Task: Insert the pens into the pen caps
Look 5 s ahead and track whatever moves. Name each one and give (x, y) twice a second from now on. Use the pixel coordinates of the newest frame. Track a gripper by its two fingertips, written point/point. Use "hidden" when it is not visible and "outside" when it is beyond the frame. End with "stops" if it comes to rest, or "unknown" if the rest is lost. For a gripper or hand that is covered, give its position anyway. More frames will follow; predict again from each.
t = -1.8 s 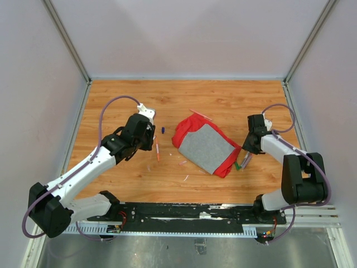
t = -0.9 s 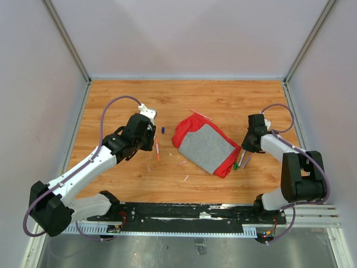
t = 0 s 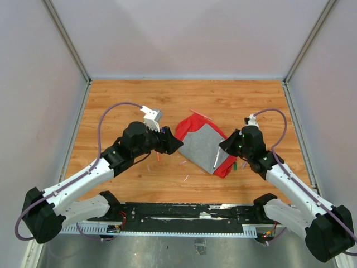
white pen: (217, 157) (201, 151) (196, 145) (188, 138) (179, 132) (165, 127) (160, 127) (157, 128) (155, 128) (153, 127) (148, 124)
robot's left gripper: (173, 139)/(183, 143) (188, 151)/(196, 154) (198, 158)/(199, 159) (197, 155)/(198, 156) (178, 146)/(179, 146) (160, 143)/(162, 143) (154, 144)/(156, 144) (152, 144)/(154, 144) (151, 145)/(153, 145) (149, 143)/(151, 144) (145, 141)/(147, 141)
robot's right gripper: (221, 144)/(222, 144) (201, 141)/(202, 141) (198, 136)/(199, 137) (202, 139)/(206, 140) (231, 156)/(238, 157) (236, 166)/(240, 167) (233, 166)/(238, 167) (235, 160)/(237, 160) (214, 164)/(215, 163) (192, 187)/(193, 186) (192, 190)/(192, 187)

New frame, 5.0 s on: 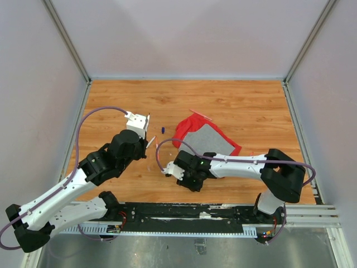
white pen: (147, 124) (147, 124) (147, 124) (148, 124) (148, 125) (148, 125) (142, 123) stops
robot's right gripper: (192, 190)/(193, 186) (189, 181)/(198, 170) (189, 176)/(204, 177) (186, 186)/(201, 187) (189, 188)/(198, 187) (190, 189)/(197, 185) (188, 188)/(192, 181) (183, 185)/(189, 173) (183, 177)/(197, 174) (183, 176)/(195, 179) (182, 180)/(192, 182)

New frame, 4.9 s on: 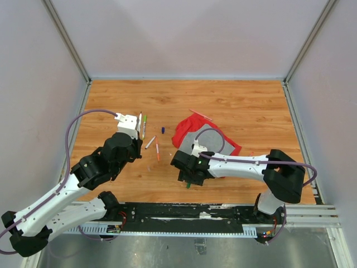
white pen: (139, 123) (139, 123) (139, 123) (145, 123) (154, 126) (172, 143) (189, 165) (196, 171) stops
dark green pen cap: (189, 184) (189, 184) (187, 185) (188, 183) hidden (197, 169) (200, 163) (204, 155) (207, 152) (206, 154) (205, 156)
robot's left gripper: (140, 140)/(141, 140) (140, 140)/(141, 140) (140, 140)/(141, 140) (142, 141)/(144, 141) (156, 142)/(157, 142) (172, 158)/(174, 159) (188, 180)/(189, 180) (194, 186)/(195, 187) stops
robot's right gripper: (182, 179)/(193, 182) (185, 182)/(190, 183) (187, 183)/(189, 183) (187, 181)/(189, 181) (186, 175)/(188, 174) (195, 165)/(197, 165) (199, 159)/(201, 159) (206, 151)/(207, 151) (208, 149)/(209, 150) (207, 151)/(208, 152) (206, 153)/(206, 153)

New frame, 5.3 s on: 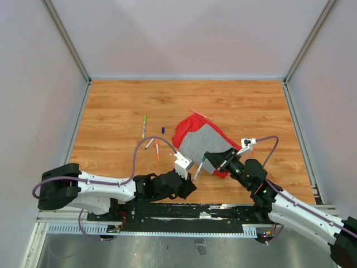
white pen: (197, 171) (197, 171) (197, 171) (199, 170) (199, 169) (198, 167) (198, 168) (196, 169) (193, 171) (190, 171) (189, 171)
dark green pen cap: (205, 157) (204, 158) (202, 161) (203, 160) (203, 159) (202, 158) (201, 159) (200, 160) (197, 162) (195, 164) hidden
robot's left gripper: (195, 186)/(196, 187) (195, 186)/(196, 187) (195, 186)/(196, 186) (195, 186)/(196, 187) (198, 181)/(199, 182) (197, 181)/(198, 182) (196, 181)/(197, 182) (196, 181)/(197, 182) (191, 183)/(192, 184) (188, 181)/(189, 182) (185, 182)/(186, 183)
robot's right gripper: (206, 153)/(207, 153) (205, 155)/(206, 155) (203, 158)/(204, 158) (200, 162)/(201, 162) (206, 160)/(213, 160) (207, 147)/(217, 148) (197, 152)/(203, 153) (196, 154)/(198, 154) (192, 158)/(193, 158) (190, 158)/(191, 158) (188, 159)/(190, 159)

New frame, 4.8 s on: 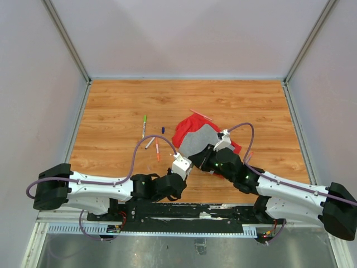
white pen: (189, 171) (189, 171) (189, 172) (188, 171) (188, 170) (188, 170) (187, 166) (182, 150) (181, 157) (185, 161) (191, 161)
dark green pen cap: hidden hidden hidden hidden (191, 161) (191, 162) (190, 157) (183, 139) (183, 148) (189, 152) (196, 153)
robot's left gripper: (185, 182)/(186, 183) (186, 181)/(187, 182) (185, 181)/(186, 182) (186, 180)/(187, 181) (187, 177)/(188, 178) (187, 179)/(188, 180) (191, 178)/(191, 180) (187, 164)/(188, 165) (184, 167)/(185, 168) (188, 169)/(189, 170) (192, 170)/(193, 172)
robot's right gripper: (188, 159)/(190, 159) (189, 158)/(190, 158) (188, 159)/(190, 160) (187, 158)/(188, 158) (185, 155)/(187, 155) (184, 157)/(185, 156) (190, 156)/(191, 156) (207, 160)/(216, 155) (220, 155)/(234, 151) (217, 157)/(230, 156) (216, 150)/(225, 146)

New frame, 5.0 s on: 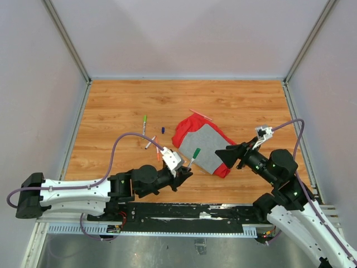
white pen: (191, 161) (193, 161) (194, 162) (193, 164) (186, 172) (189, 165) (192, 155) (179, 139) (162, 120) hidden hidden
dark green pen cap: (196, 153) (198, 153) (198, 155) (199, 155) hidden hidden (194, 144) (180, 130) (162, 112) hidden hidden
robot's left gripper: (192, 170)/(193, 172) (193, 171)/(194, 172) (194, 172)/(195, 173) (194, 172)/(195, 173) (184, 180)/(184, 181) (190, 176)/(191, 178) (196, 165)/(197, 166) (182, 152)/(183, 153) (164, 133)/(166, 133) (147, 127)/(148, 127) (131, 126)/(132, 126)
robot's right gripper: (216, 150)/(226, 146) (206, 146)/(213, 141) (194, 151)/(196, 148) (194, 151)/(194, 151) (184, 163)/(185, 163) (192, 157)/(193, 157) (196, 153)/(203, 148) (209, 153)/(223, 147) (208, 157)/(224, 152) (209, 163)/(225, 158) (208, 168)/(222, 162)

